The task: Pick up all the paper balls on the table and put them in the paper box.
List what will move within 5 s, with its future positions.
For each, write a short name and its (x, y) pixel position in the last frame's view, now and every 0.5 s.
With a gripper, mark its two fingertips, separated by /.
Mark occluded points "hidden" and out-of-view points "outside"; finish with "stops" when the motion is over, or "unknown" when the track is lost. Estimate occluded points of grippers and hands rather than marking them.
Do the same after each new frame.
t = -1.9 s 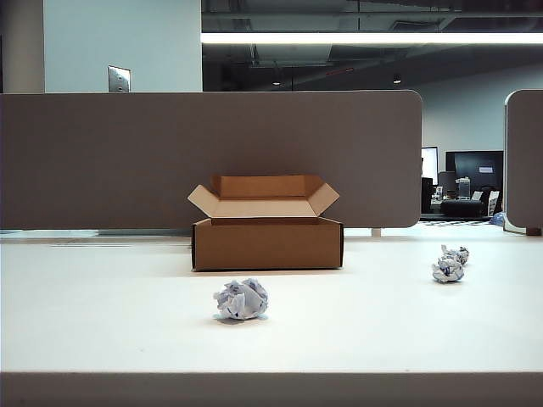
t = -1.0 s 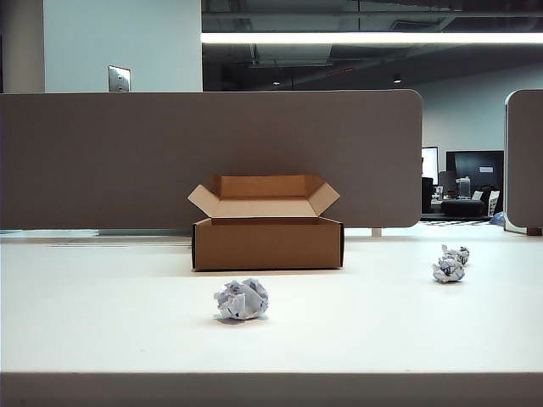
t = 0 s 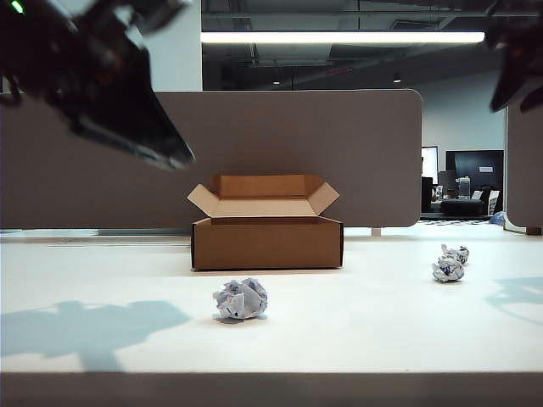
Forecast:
large crumpled paper ball: (241, 299) (241, 299) (241, 299) (241, 299) (243, 288) (262, 202) (242, 146) (220, 142) (237, 167) hidden hidden
medium crumpled paper ball: (448, 270) (448, 270) (448, 270) (448, 270) (448, 270) (448, 270) (451, 268) (444, 262) (371, 173) (308, 205) hidden
robot's left gripper: (174, 161)/(186, 160) (225, 225)/(249, 225) (229, 282)/(255, 290) (244, 302)/(270, 315) (254, 302)/(263, 306) (282, 204)/(292, 206) (240, 128)/(250, 130) (220, 132)/(230, 134) (238, 179)/(247, 178) (241, 175)/(257, 172) (236, 178)/(252, 174)
robot's right gripper: (495, 106)/(521, 106) (454, 131)/(513, 133) (455, 146)/(514, 148) (458, 157)/(519, 159) (422, 233)/(479, 233) (420, 262)/(476, 260) (422, 274)/(465, 274) (429, 275)/(447, 275) (354, 172)/(368, 175) (289, 171)/(302, 174) (320, 178)/(351, 180)

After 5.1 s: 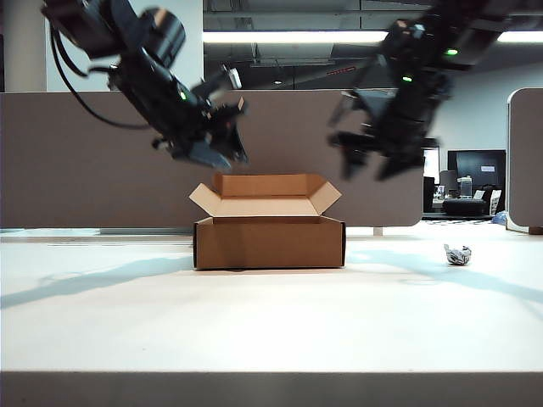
small crumpled paper ball: (456, 255) (456, 255) (456, 255) (456, 255) (456, 249) (366, 175) hidden hidden hidden hidden hidden
robot's left gripper: (233, 169)/(249, 165) (227, 144)/(244, 139) (224, 152)/(242, 146) (224, 153)/(241, 147) (224, 153)/(241, 147) (224, 153)/(241, 147) (223, 155)/(241, 149) (224, 135)/(229, 133) outside (17, 2)/(18, 2) outside
robot's right gripper: (344, 181)/(376, 181) (418, 221)/(454, 217) (435, 248)/(473, 243) (441, 262)/(476, 257) (449, 256)/(464, 254) (356, 172)/(368, 178) (285, 166)/(312, 180) (297, 139)/(318, 151) (383, 6)/(387, 8) outside outside

